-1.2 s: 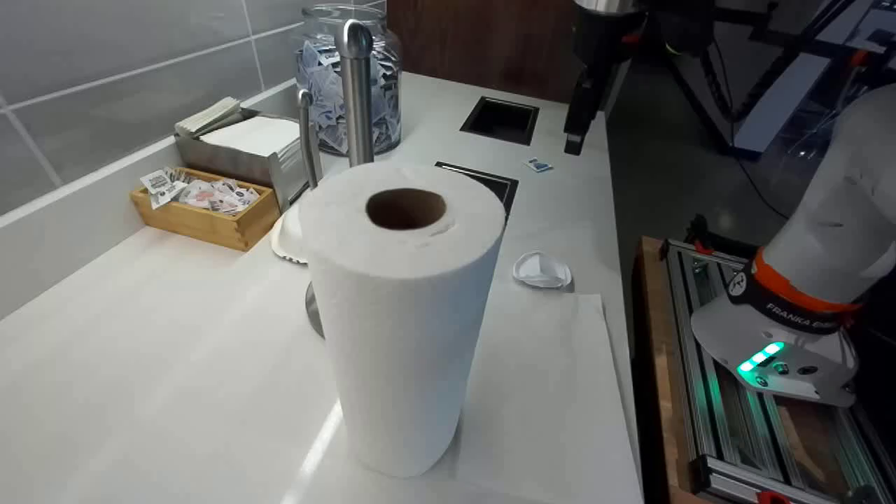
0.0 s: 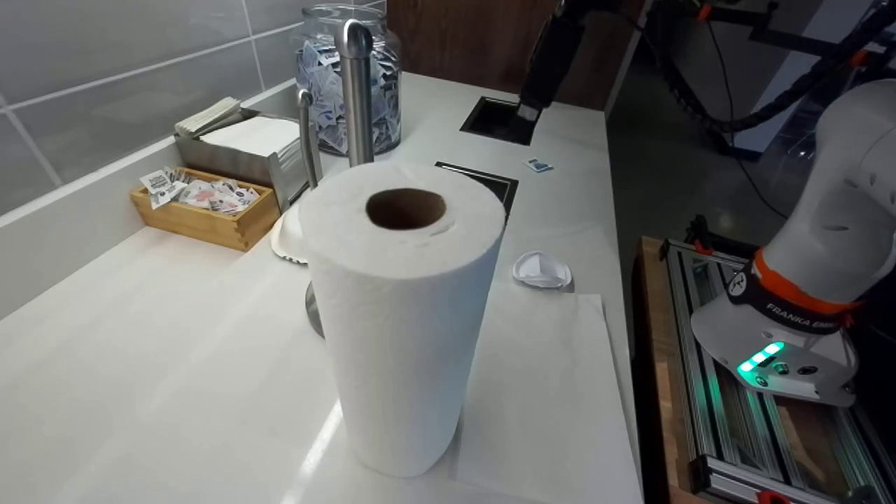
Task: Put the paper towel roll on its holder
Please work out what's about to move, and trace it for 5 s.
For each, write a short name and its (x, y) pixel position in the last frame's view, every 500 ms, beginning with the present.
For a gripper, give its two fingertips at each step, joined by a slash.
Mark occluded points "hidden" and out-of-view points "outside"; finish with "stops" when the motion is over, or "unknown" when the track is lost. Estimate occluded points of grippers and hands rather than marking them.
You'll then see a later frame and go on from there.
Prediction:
white paper towel roll: (403, 319) (403, 319) (403, 319) (402, 318) (393, 302) (376, 214) (359, 126) (336, 46) (313, 9) (347, 4) (361, 1)
gripper: (526, 111)/(517, 140) (451, 117)/(437, 145) (417, 143)/(397, 176) (409, 176)/(395, 205) (405, 193)/(399, 208) (419, 115)/(416, 123) outside outside outside outside outside

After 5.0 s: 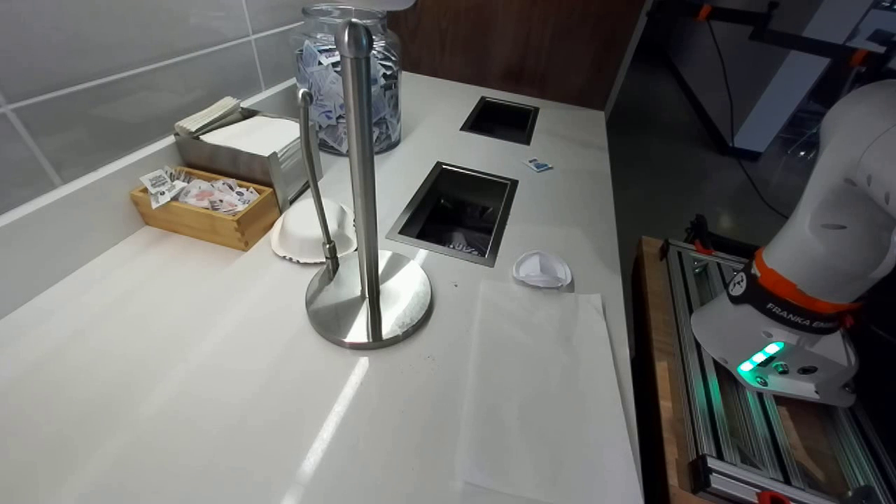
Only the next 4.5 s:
white paper towel roll: (361, 1) (366, 3) (357, 7) (361, 14) (363, 21) (364, 29) (363, 37) (363, 80) (363, 135) (364, 190)

